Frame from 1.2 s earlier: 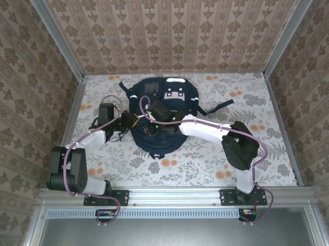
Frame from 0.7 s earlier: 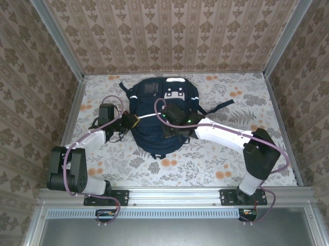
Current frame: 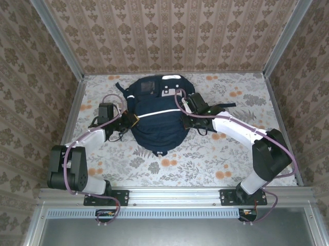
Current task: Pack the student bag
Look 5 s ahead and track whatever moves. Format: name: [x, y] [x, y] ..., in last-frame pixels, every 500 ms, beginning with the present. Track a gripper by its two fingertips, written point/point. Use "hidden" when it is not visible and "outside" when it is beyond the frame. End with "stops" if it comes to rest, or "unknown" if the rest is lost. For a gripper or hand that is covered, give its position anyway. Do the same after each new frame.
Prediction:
navy blue backpack: [160, 112] [158, 112] [155, 113] [156, 113] [156, 113] [156, 113] [163, 115] [171, 117] stops
left gripper: [137, 122]/[136, 124] [136, 123]/[132, 129] [135, 124]/[127, 134] [137, 125]/[132, 132] [137, 127]/[134, 131] [136, 127]/[135, 129] [135, 122]/[133, 124] [124, 111]/[126, 116] [97, 117]/[117, 115] [84, 118]/[112, 113] [85, 114]/[113, 111]
right gripper: [185, 127]/[184, 125] [175, 131]/[173, 128] [164, 134]/[162, 132] [164, 134]/[162, 132] [168, 133]/[167, 131] [172, 129]/[171, 127] [186, 123]/[185, 120] [202, 116]/[203, 109] [220, 114]/[240, 115] [226, 113]/[255, 119] [222, 112]/[249, 114]

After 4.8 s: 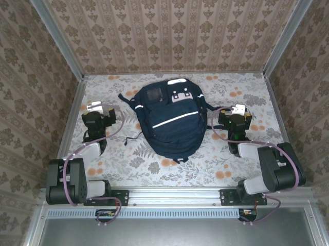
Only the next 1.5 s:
left gripper: [84, 112]/[112, 110] [87, 116]/[115, 113] [90, 119]/[117, 116] [91, 118]/[117, 116]

